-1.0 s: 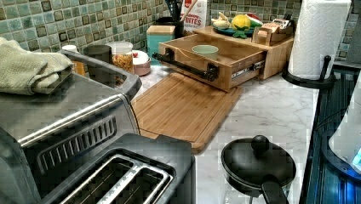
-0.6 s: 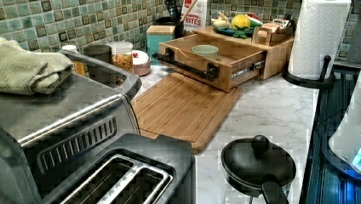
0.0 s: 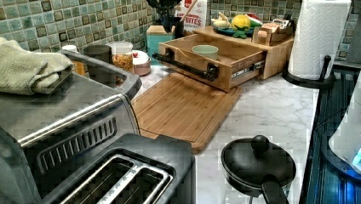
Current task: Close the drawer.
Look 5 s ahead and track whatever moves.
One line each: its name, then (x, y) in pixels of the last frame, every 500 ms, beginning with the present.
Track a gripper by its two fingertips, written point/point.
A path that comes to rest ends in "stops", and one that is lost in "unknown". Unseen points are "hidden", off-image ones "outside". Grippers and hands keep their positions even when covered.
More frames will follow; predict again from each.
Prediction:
wooden drawer with black handle: (210, 60) (210, 60) (210, 60) (210, 60) (210, 60) (211, 60) (215, 58) (219, 57) (228, 54) (237, 51) (239, 50)
light green bowl: (205, 53) (205, 53) (205, 53) (205, 53) (205, 53) (206, 53) (210, 51) (215, 50) hidden hidden hidden
black robot gripper: (168, 32)/(170, 32) (166, 55)/(168, 54) (170, 67)/(173, 66) (172, 76)/(175, 75) (168, 78)/(171, 77) (174, 75)/(177, 74) (179, 72)/(182, 72) (184, 70)/(188, 70) (196, 65)/(200, 65) (208, 61)/(211, 61) (211, 59)/(215, 59)

